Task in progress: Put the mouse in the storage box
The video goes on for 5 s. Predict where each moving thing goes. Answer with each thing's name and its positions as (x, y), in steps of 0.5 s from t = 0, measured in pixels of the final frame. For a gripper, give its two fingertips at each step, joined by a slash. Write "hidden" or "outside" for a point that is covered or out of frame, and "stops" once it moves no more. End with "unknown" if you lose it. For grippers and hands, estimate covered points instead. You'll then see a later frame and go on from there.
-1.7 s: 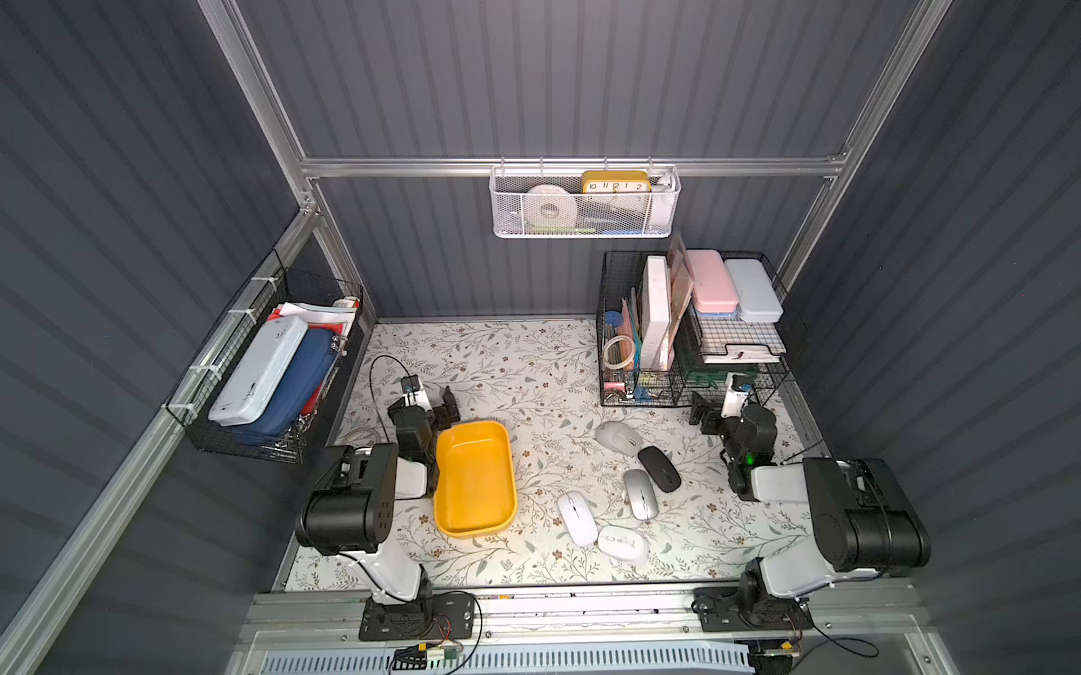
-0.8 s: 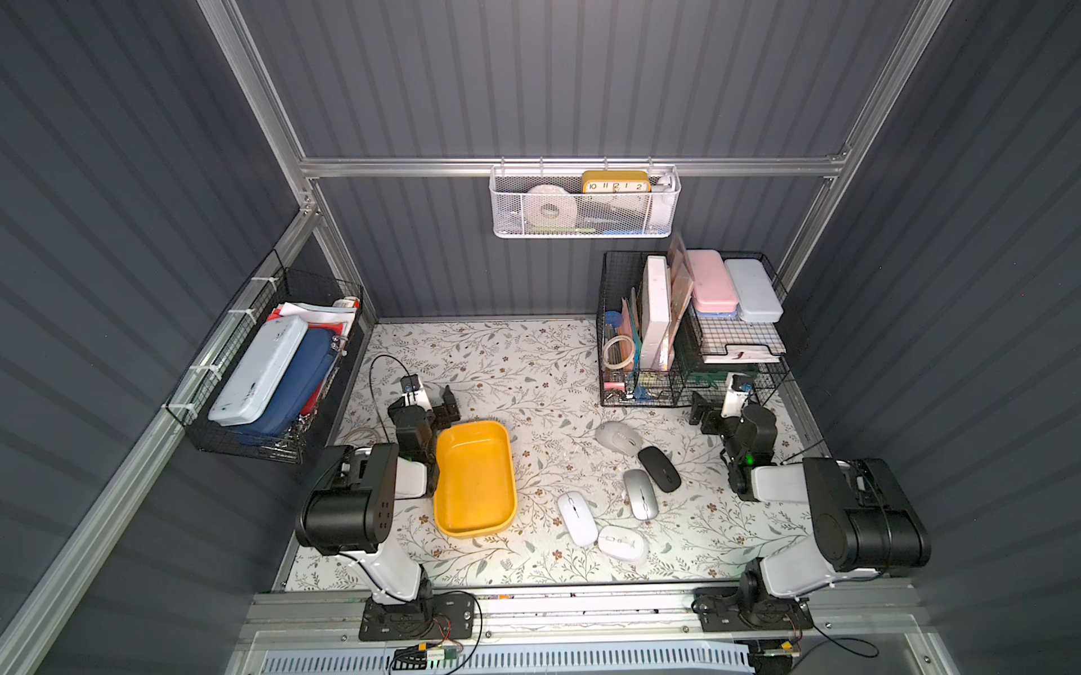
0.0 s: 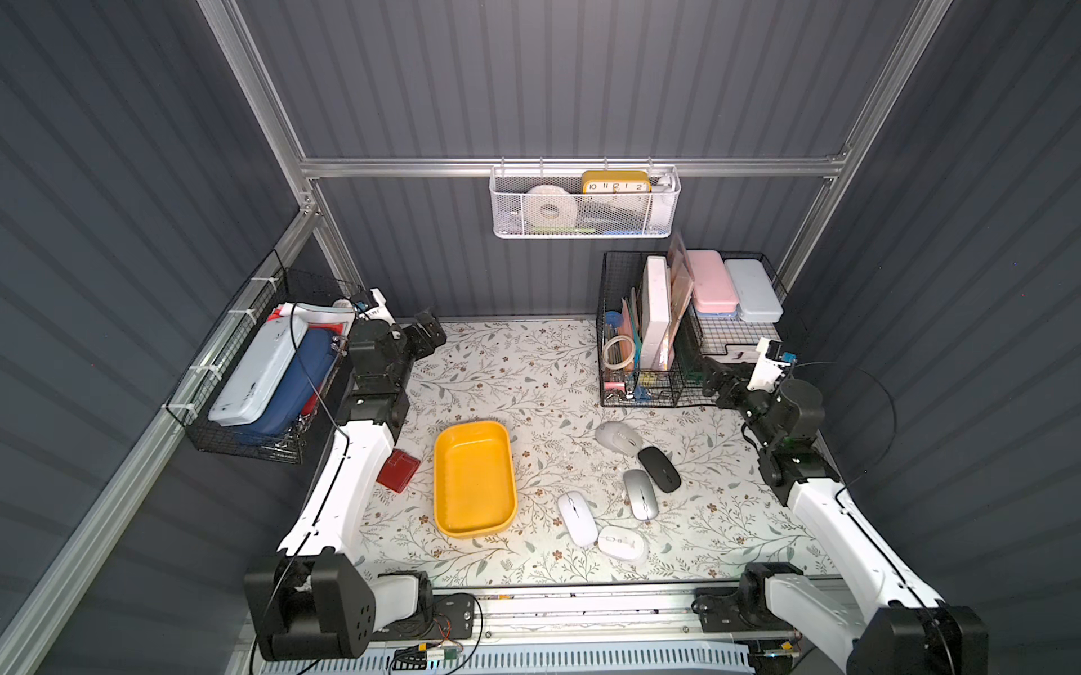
black mouse: (659, 469) (659, 469) (659, 469) (657, 468) (652, 450) (642, 432) (593, 478) (570, 467) (558, 447) (553, 443) (533, 439)
robot's left gripper: (395, 328)/(436, 309) (444, 382)/(479, 370) (447, 401)/(483, 394) (448, 404)/(483, 395) (446, 404)/(482, 395) (478, 406)/(507, 401) (532, 417)/(551, 424) (539, 435)/(553, 442) (546, 441)/(557, 445) (548, 444)/(554, 445) (538, 438)/(545, 438)
robot's right gripper: (703, 360)/(739, 365) (649, 440)/(681, 446) (650, 474)/(681, 477) (643, 470)/(674, 471) (644, 472)/(669, 471) (630, 439)/(651, 433) (588, 502)/(594, 470) (573, 493)/(578, 459) (555, 467)/(562, 436) (554, 463)/(561, 431) (552, 461)/(570, 413)

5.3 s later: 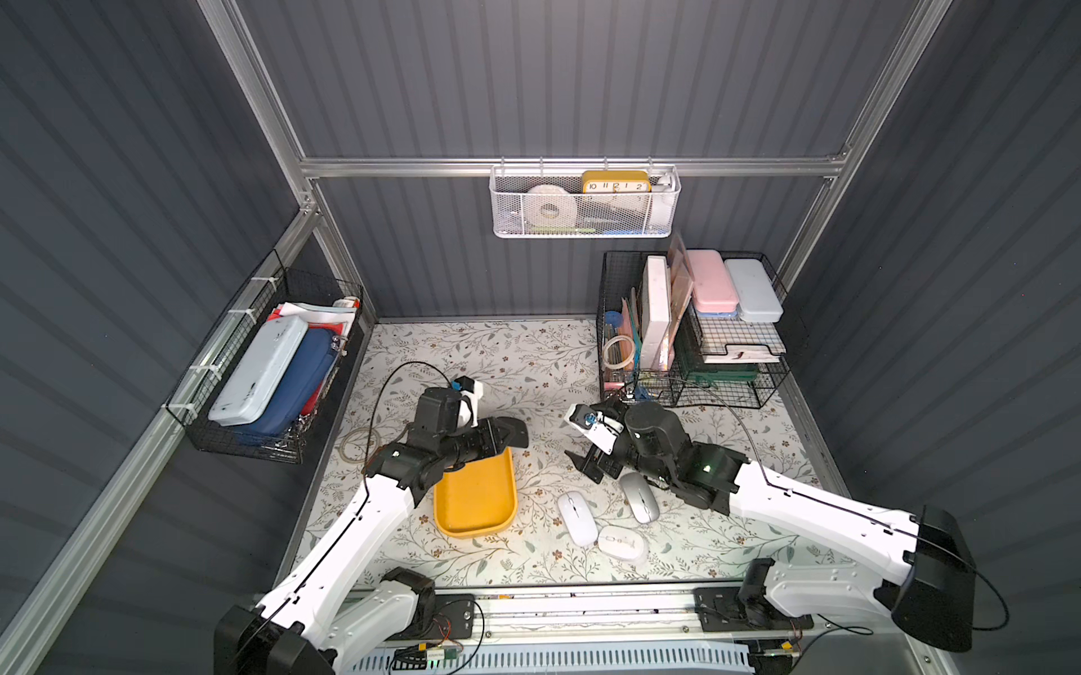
black mouse: (503, 434) (475, 440) (476, 439) (479, 447) (481, 467) stops
silver mouse: (638, 498) (638, 498) (638, 498) (638, 498) (638, 498) (638, 498) (638, 498) (638, 498) (640, 498) (629, 465) (609, 448)
robot's left gripper: (503, 433)/(513, 431) (476, 445)/(487, 440) (478, 438)/(487, 433) (473, 445)/(497, 434) (474, 447)/(498, 436) (485, 462)/(505, 452) (478, 427)/(506, 417) (479, 434)/(507, 423) (481, 437)/(509, 426) (488, 438)/(514, 427) (508, 440)/(529, 432)
robot's right gripper: (566, 453)/(590, 408) (566, 453)/(590, 409) (565, 455)/(589, 412) (565, 456)/(588, 414) (565, 456)/(589, 414) (577, 440)/(607, 408) (615, 475)/(651, 463) (622, 505)/(656, 498) (627, 504)/(653, 498) (619, 482)/(643, 473) (600, 465)/(618, 447)

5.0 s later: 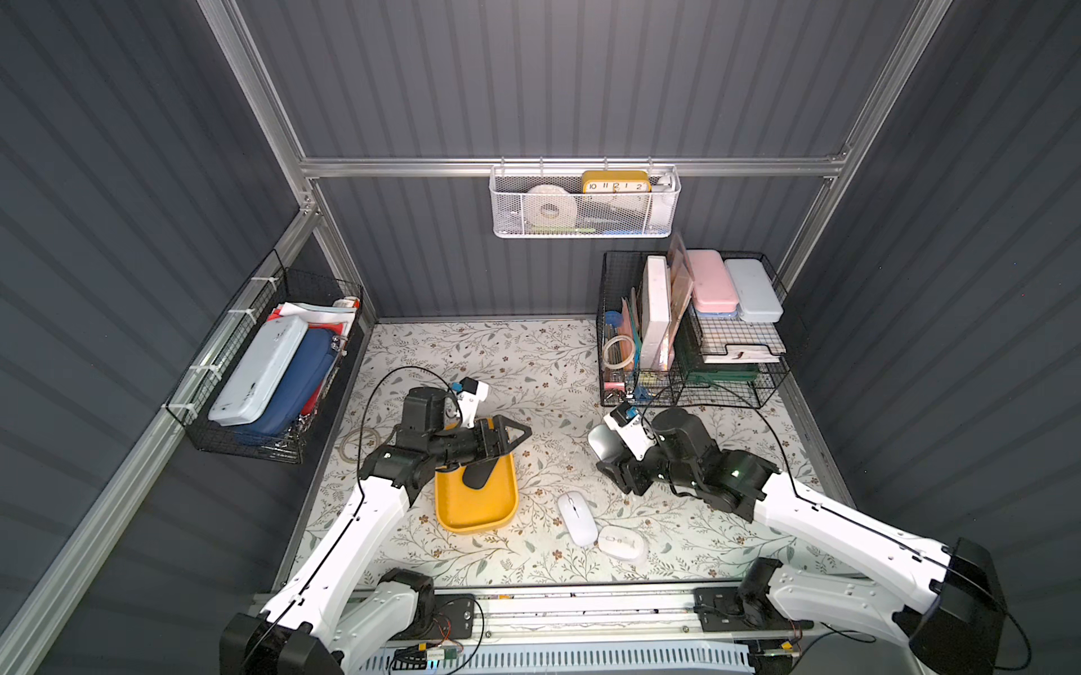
black mouse: (481, 467) (481, 467) (481, 467) (481, 467) (481, 467) (481, 467) (481, 467) (480, 463) (475, 451) stops
silver mouse: (608, 447) (584, 462) (569, 466) (561, 466) (555, 461) (525, 463) (479, 472) (474, 475) (470, 464) (474, 463) (481, 462)
robot's left gripper: (509, 441)/(530, 432) (525, 439)/(538, 436) (547, 453)/(558, 453) (553, 458)/(560, 457) (553, 457)/(559, 456) (509, 451)/(518, 447) (475, 467)/(486, 461) (478, 477)/(488, 471) (464, 460)/(474, 453) (476, 461)/(486, 456) (474, 464)/(497, 452)
robot's right gripper: (598, 466)/(616, 447) (582, 485)/(592, 455) (569, 482)/(575, 450) (561, 484)/(567, 452) (559, 482)/(567, 445) (561, 469)/(582, 424) stops

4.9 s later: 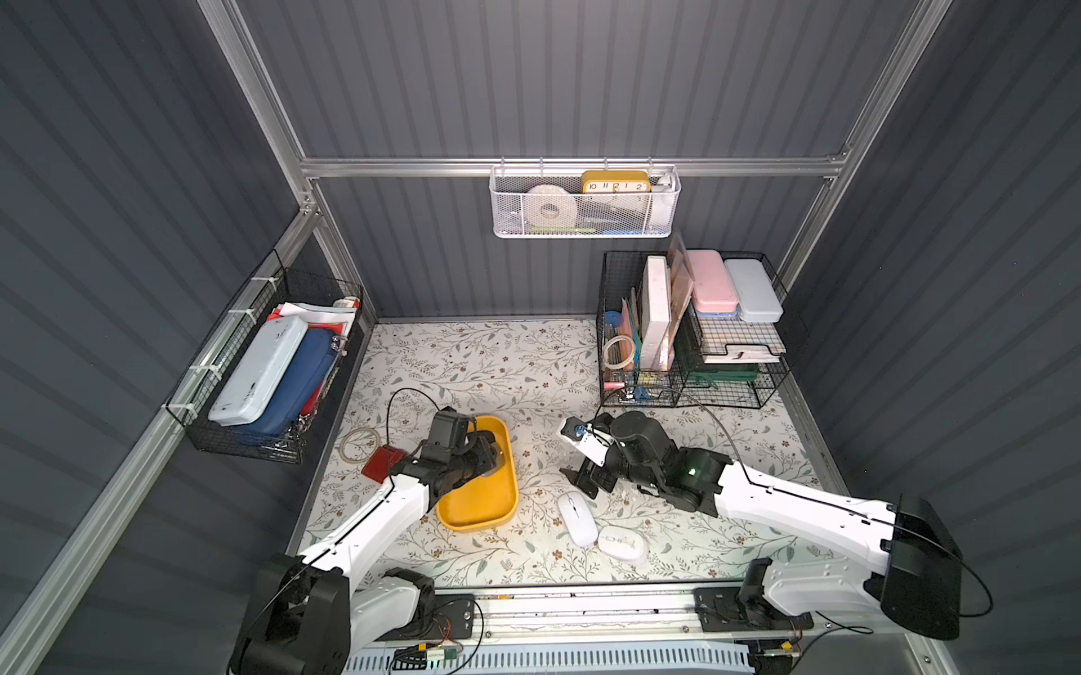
white mouse with scroll wheel: (578, 518) (578, 518) (578, 518) (578, 518) (578, 518) hidden (556, 459) stops
robot's left gripper: (479, 460)/(496, 451) (463, 472)/(494, 455) (469, 452)/(498, 436) (467, 448)/(498, 431) (466, 449)/(498, 432) (467, 449)/(499, 432) (488, 446)/(517, 432) (537, 447)/(555, 441) (549, 457)/(561, 454) stops
robot's right gripper: (561, 471)/(583, 427) (561, 471)/(582, 428) (571, 468)/(599, 433) (573, 525)/(606, 501) (559, 534)/(592, 513) (565, 528)/(589, 514) (550, 485)/(571, 466) (552, 487)/(567, 460) (551, 484)/(565, 456) (552, 480)/(566, 453) (549, 483)/(573, 442)

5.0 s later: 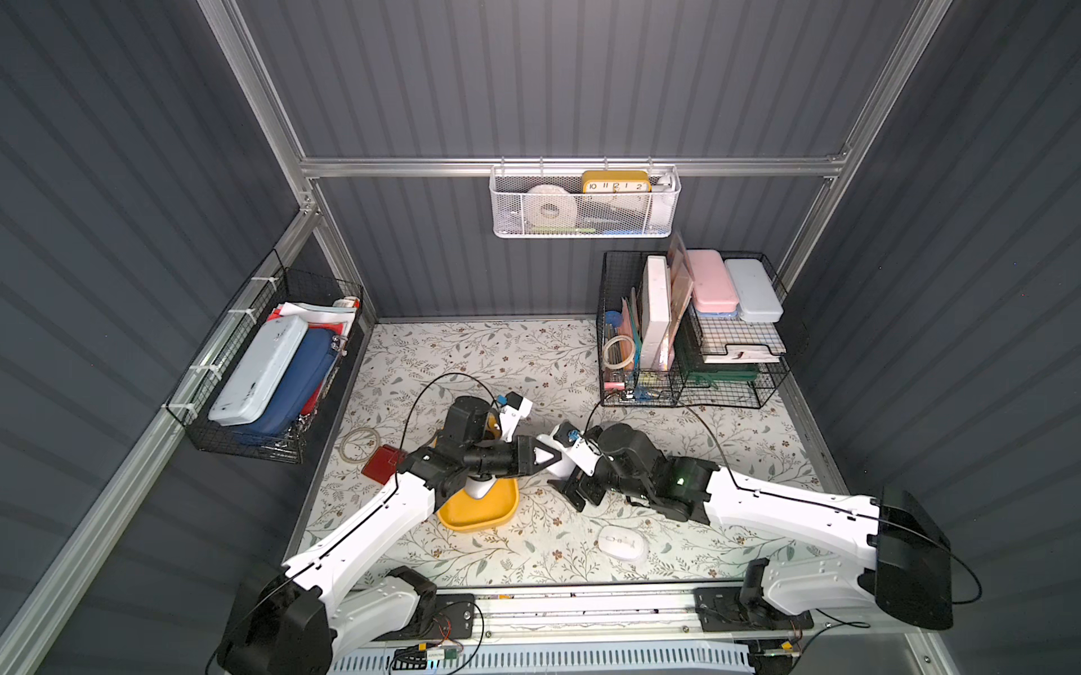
white mouse with scroll wheel: (554, 457) (517, 461) (491, 478) (481, 482) (480, 474) hidden (485, 492) stops
robot's left gripper: (552, 460)/(560, 458) (512, 461)/(522, 456) (482, 476)/(493, 469) (488, 482)/(499, 476) (480, 476)/(491, 470) (483, 481)/(494, 474) (479, 483)/(504, 468) (457, 486)/(491, 464) (464, 473)/(498, 452) stops
robot's right gripper: (549, 483)/(573, 442) (574, 452)/(605, 420) (579, 457)/(610, 427) (579, 458)/(610, 427) (578, 458)/(609, 428) (578, 459)/(608, 429) (577, 461)/(608, 431) (581, 465)/(612, 436) (594, 511)/(625, 494) (604, 553)/(638, 533) (609, 561)/(638, 540)

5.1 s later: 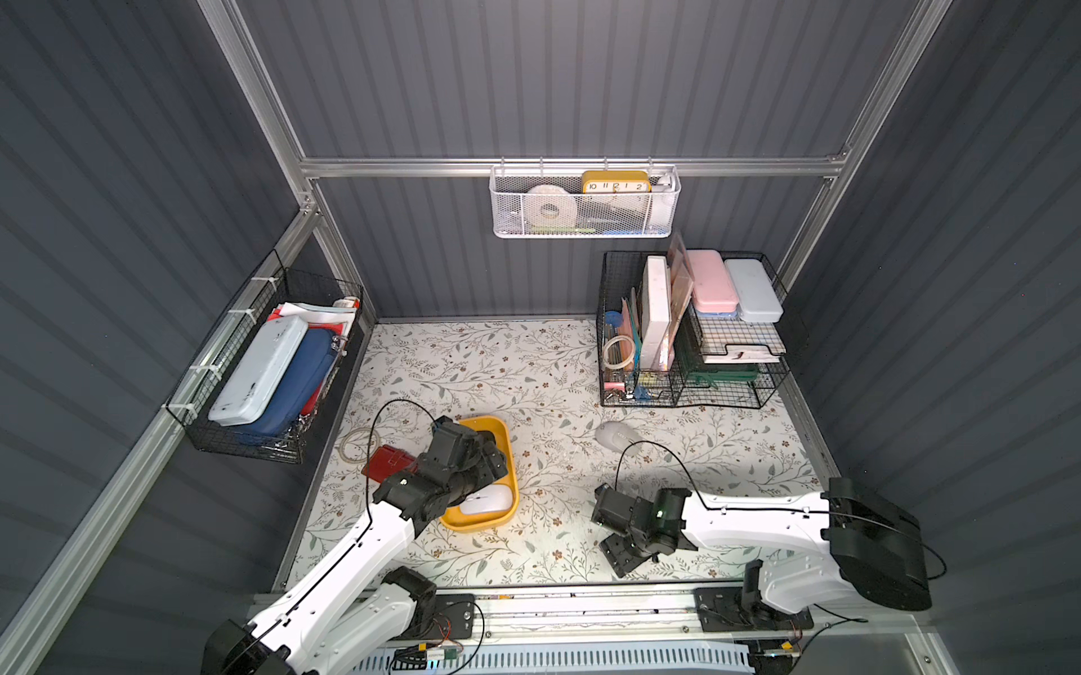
rounded white mouse: hidden hidden (591, 440) (576, 456) (569, 462) (569, 462) (568, 463) (561, 465) (526, 458) (497, 471) (483, 457)
robot's left gripper: (469, 476)/(503, 456) (472, 476)/(506, 456) (523, 454)/(550, 445) (542, 456)/(564, 451) (551, 456)/(569, 451) (562, 463)/(576, 459) (567, 462)/(574, 460) (560, 462)/(567, 460) (527, 453)/(535, 450) (495, 465)/(505, 460) (486, 448)/(496, 443)
robot's right gripper: (610, 560)/(637, 541) (601, 544)/(624, 525) (581, 460)/(601, 440) (568, 478)/(579, 451) (564, 486)/(573, 457) (562, 484)/(571, 456) (563, 485)/(574, 455) (562, 469)/(584, 428) (587, 427)/(623, 402) (610, 406)/(650, 390) (610, 407)/(650, 392)

